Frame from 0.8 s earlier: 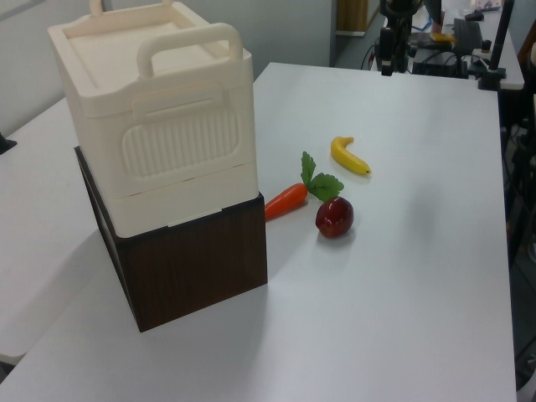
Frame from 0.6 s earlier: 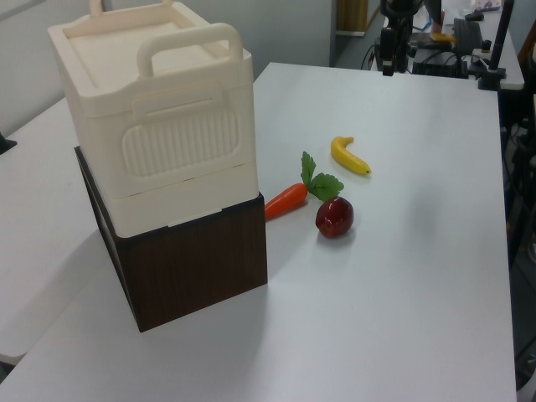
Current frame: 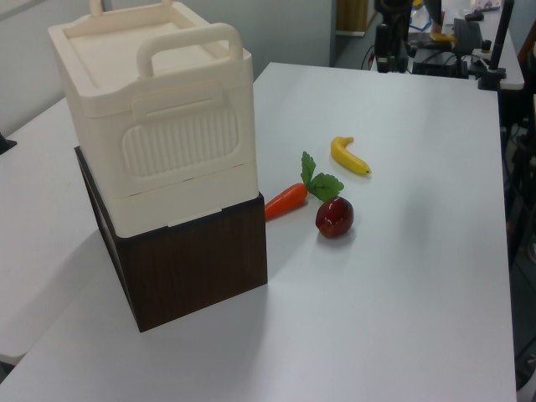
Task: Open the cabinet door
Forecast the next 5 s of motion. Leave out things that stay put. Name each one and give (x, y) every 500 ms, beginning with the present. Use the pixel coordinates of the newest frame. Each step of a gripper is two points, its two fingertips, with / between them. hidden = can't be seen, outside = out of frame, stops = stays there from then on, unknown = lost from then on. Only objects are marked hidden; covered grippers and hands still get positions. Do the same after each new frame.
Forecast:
cream cabinet door: hidden hidden hidden hidden hidden hidden hidden hidden (229, 92) (237, 92) (243, 90)
gripper: (395, 57)/(384, 73) (342, 53)/(341, 71) (301, 79)/(314, 96) (268, 87)/(285, 107) (250, 98)/(267, 120) (250, 114)/(258, 125) (251, 119)/(254, 122) (252, 119)/(254, 122) (267, 116)/(269, 119) (288, 115)/(292, 120) (327, 71)/(344, 84)

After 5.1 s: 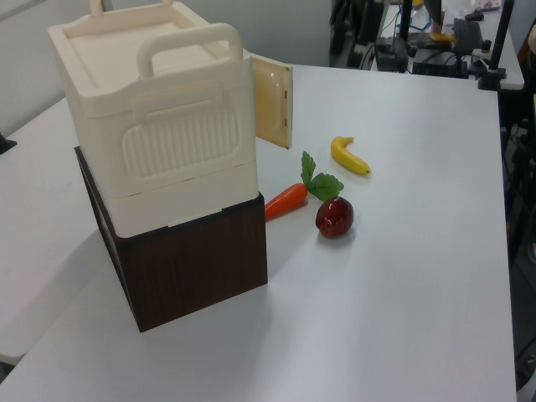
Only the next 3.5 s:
cream cabinet door: (244, 90) (245, 89) (246, 88) (252, 84) (256, 69) (246, 57) stops
gripper: (335, 55)/(351, 67) (319, 34)/(333, 47) (281, 55)/(291, 73) (277, 60)/(282, 78) (287, 31)/(284, 46) (299, 39)/(296, 54) (339, 63)/(331, 77) (365, 74)/(354, 90)

